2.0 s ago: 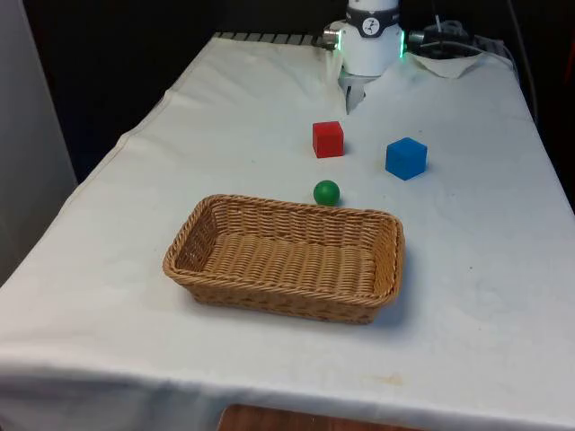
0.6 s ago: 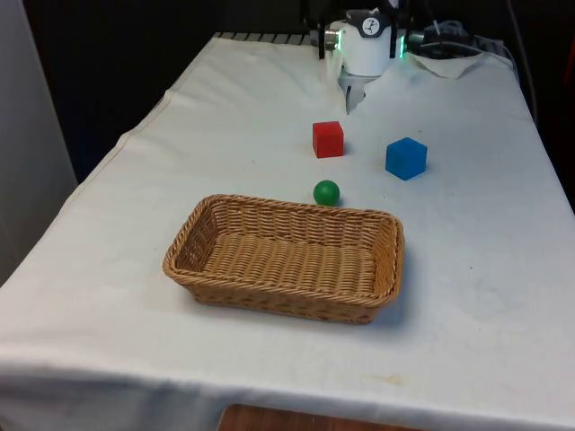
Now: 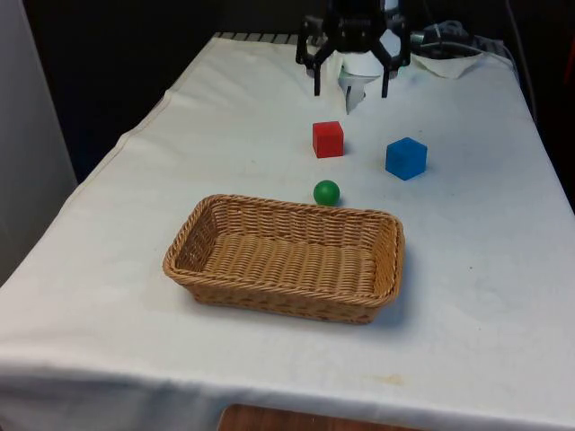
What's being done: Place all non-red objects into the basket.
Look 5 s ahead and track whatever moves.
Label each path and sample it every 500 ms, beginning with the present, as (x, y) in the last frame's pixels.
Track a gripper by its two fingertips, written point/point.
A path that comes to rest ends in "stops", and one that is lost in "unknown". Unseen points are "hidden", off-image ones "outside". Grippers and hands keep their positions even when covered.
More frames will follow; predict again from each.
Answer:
green ball: (326, 193) (326, 193) (326, 193) (326, 193) (326, 193) (329, 193) (331, 194) (336, 187) (343, 175) (349, 171) (354, 191)
black two-finger gripper: (317, 94)/(385, 97) (310, 122)/(374, 125) (305, 147)/(367, 149) (300, 168)/(360, 170) (305, 182)/(363, 183) (310, 192)/(357, 192) (316, 202)/(351, 201) (321, 199)/(353, 197) (327, 187)/(361, 185) (332, 184)/(368, 182) (336, 204)/(374, 203)

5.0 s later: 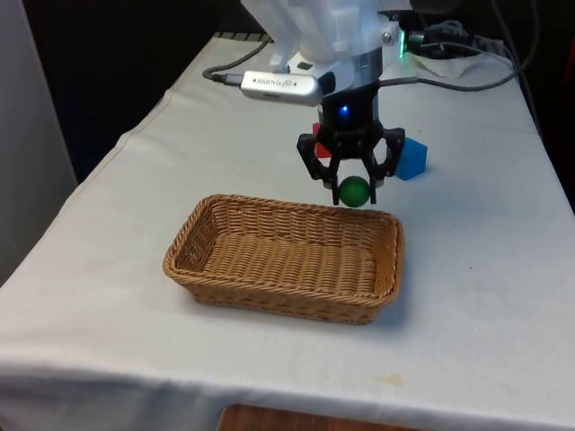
green ball: (354, 191) (341, 219) (336, 242) (344, 241) stops
black two-finger gripper: (336, 204)/(374, 203) (323, 232)/(360, 230) (316, 251)/(355, 249) (300, 247)/(368, 244) (300, 221)/(370, 217) (299, 195)/(372, 190) (310, 172)/(383, 169) (323, 150)/(396, 149) (332, 134)/(406, 136) (335, 111)/(407, 113) (341, 108)/(412, 108)

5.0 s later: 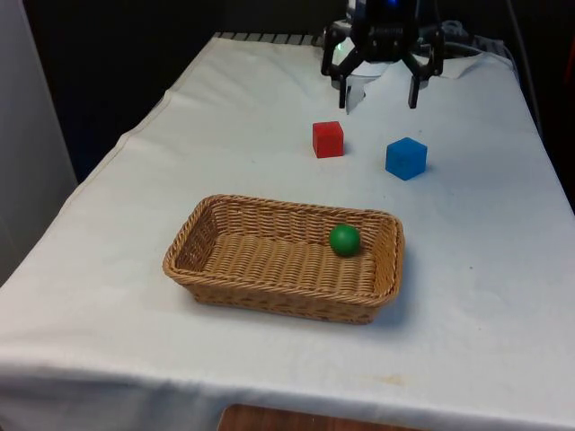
black two-finger gripper: (341, 108)/(412, 108) (346, 99)/(415, 97) (350, 99)/(415, 95) (354, 104)/(417, 99) (358, 109)/(418, 103) (368, 112)/(426, 104) (392, 115)/(446, 105) (402, 125)/(452, 113) (401, 145)/(447, 133) (394, 156)/(438, 141) (392, 164)/(435, 148)

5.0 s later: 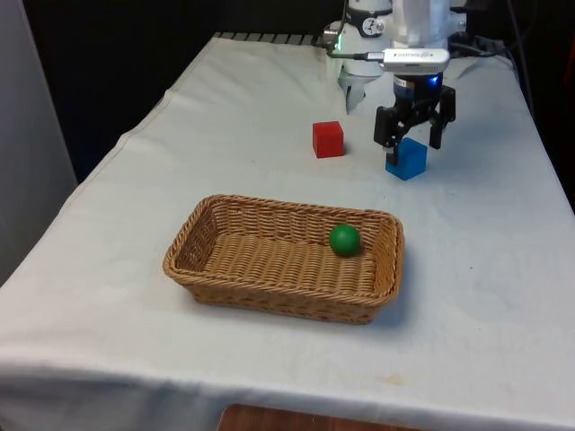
blue cube: (406, 159) (406, 159) (411, 149) (415, 139) (423, 124) (426, 112) (416, 112) (398, 118) (379, 135) (355, 158) (334, 171)
black two-finger gripper: (392, 164)/(435, 148) (392, 168)/(430, 154) (397, 160)/(432, 146) (402, 151)/(433, 139) (410, 137)/(440, 127) (413, 125)/(446, 116) (401, 126)/(437, 117) (382, 132)/(420, 124) (362, 149)/(400, 141) (337, 173)/(377, 166) (316, 184)/(357, 178)

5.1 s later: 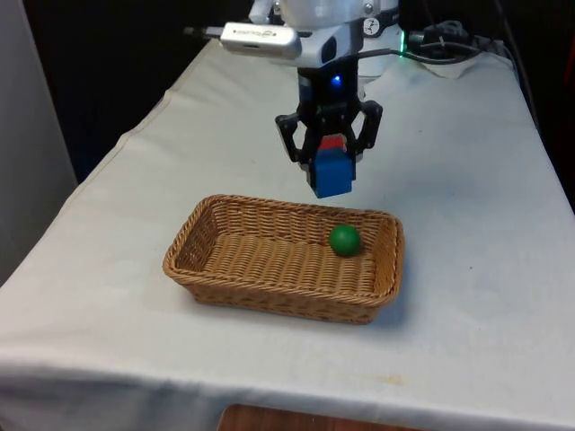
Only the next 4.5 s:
blue cube: (330, 173) (309, 180) (284, 199) (269, 221) (262, 238) stops
black two-finger gripper: (312, 186)/(353, 180) (291, 194)/(333, 186) (266, 213)/(307, 205) (247, 232)/(294, 224) (235, 242)/(291, 233) (228, 233)/(297, 222) (231, 201)/(299, 189) (236, 170)/(304, 156) (251, 139)/(320, 126) (268, 121)/(336, 107)

